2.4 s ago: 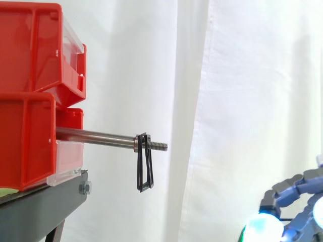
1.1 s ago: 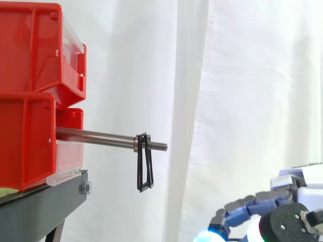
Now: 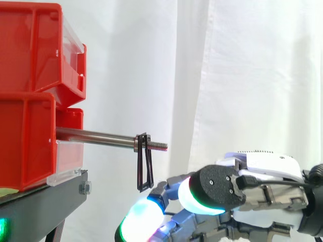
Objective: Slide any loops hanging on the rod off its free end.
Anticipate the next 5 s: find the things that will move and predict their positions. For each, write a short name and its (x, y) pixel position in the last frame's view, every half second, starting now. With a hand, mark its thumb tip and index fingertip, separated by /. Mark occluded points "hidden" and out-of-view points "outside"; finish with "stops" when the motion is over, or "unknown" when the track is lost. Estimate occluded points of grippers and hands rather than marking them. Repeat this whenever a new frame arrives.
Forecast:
black rectangular loop: (143, 162) (143, 162) (143, 162) (144, 162) (145, 162) (146, 161) (146, 160) (147, 159) (150, 161) (166, 204) (192, 210)
black rectangular loop: (145, 162) (145, 162) (145, 162) (146, 162) (147, 162) (148, 162) (149, 161) (151, 160) (153, 163) (170, 203) (196, 209)
black rectangular loop: (147, 162) (147, 162) (147, 162) (147, 162) (149, 162) (150, 162) (152, 161) (154, 160) (157, 164) (175, 201) (201, 207)
threaded steel rod: (112, 140) (112, 140) (112, 140) (112, 140) (112, 140) (112, 140) (112, 140) (112, 140) (111, 141) (114, 148) (113, 148)
robot hand with glowing fingertips: (187, 198)/(139, 224) (183, 185)/(136, 214) (180, 175)/(132, 202) (176, 170)/(129, 194) (171, 171)/(130, 192) (166, 172)/(132, 190) (164, 173)/(135, 187) (163, 173)/(140, 183) (168, 176)/(143, 187) (186, 214)/(158, 220) (212, 220)/(184, 227)

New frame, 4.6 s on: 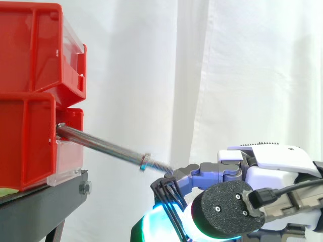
black rectangular loop: (170, 214) (198, 209) (223, 196) (243, 184) (255, 189) (256, 186) (254, 178) (256, 177) (256, 177) (256, 174) (252, 171)
black rectangular loop: (174, 213) (201, 208) (226, 195) (249, 183) (263, 186) (264, 183) (262, 175) (264, 173) (264, 173) (264, 170) (263, 167)
black rectangular loop: (180, 210) (206, 207) (231, 195) (253, 182) (267, 186) (268, 183) (265, 174) (270, 172) (269, 172) (269, 169) (270, 169)
threaded steel rod: (115, 150) (113, 147) (112, 145) (113, 144) (113, 144) (113, 142) stops
robot hand with glowing fingertips: (190, 224)/(162, 228) (217, 218)/(190, 226) (245, 203)/(217, 214) (275, 185)/(243, 199) (295, 185)/(260, 201) (300, 182)/(262, 198) (303, 177)/(261, 191) (294, 157)/(263, 189) (299, 168)/(263, 189) (302, 166)/(265, 185) (297, 161)/(265, 184)

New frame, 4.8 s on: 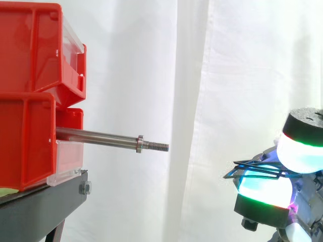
black rectangular loop: (252, 171) (250, 171) (251, 171) (253, 177) (255, 184) (259, 192) (259, 189) (260, 178) (261, 178) (261, 178) (270, 178)
black rectangular loop: (262, 168) (263, 167) (262, 167) (262, 161) (263, 158) (267, 163) (264, 160) (260, 153) (256, 154) (255, 155) (253, 163)
black rectangular loop: (270, 169) (269, 169) (266, 168) (268, 163) (270, 161) (275, 165) (274, 162) (278, 151) stops
robot hand with glowing fingertips: (298, 160)/(265, 184) (295, 162)/(265, 184) (304, 173)/(265, 184) (300, 163)/(269, 180) (296, 154)/(272, 177) (296, 152)/(274, 179) (299, 155)/(274, 177) (288, 136)/(275, 167) (274, 128)/(276, 166) (292, 135)/(276, 166) (287, 133)/(279, 164)

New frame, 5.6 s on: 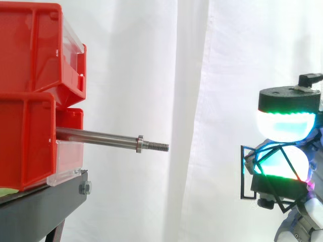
black rectangular loop: (280, 178) (279, 174) (281, 165) (286, 155) hidden hidden hidden hidden hidden hidden hidden
black rectangular loop: (249, 172) (251, 164) (251, 159) hidden hidden hidden hidden hidden hidden hidden hidden
black rectangular loop: (276, 150) (277, 144) (284, 130) (293, 112) (293, 107) (291, 106) (286, 107) (275, 123) (244, 118) (243, 118) (245, 116)
robot hand with glowing fingertips: (282, 130)/(282, 161) (297, 124)/(282, 154) (306, 106)/(289, 138) (308, 88)/(300, 118) (311, 92)/(300, 115) (310, 92)/(299, 114) (307, 92)/(293, 114) (296, 108)/(279, 129) (273, 108)/(248, 127) (275, 106)/(246, 127) (276, 106)/(249, 124)

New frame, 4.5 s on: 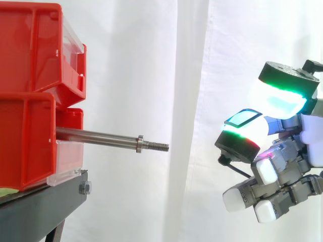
black rectangular loop: (243, 118) (245, 116) (248, 114) (250, 111) (254, 132) (256, 142) (258, 147) (260, 152) stops
robot hand with glowing fingertips: (275, 106)/(246, 127) (276, 106)/(249, 124) (278, 106)/(251, 122) (279, 105)/(253, 120) (281, 123)/(257, 140) (282, 133)/(259, 150) (283, 138)/(261, 155) (285, 143)/(263, 159) stops

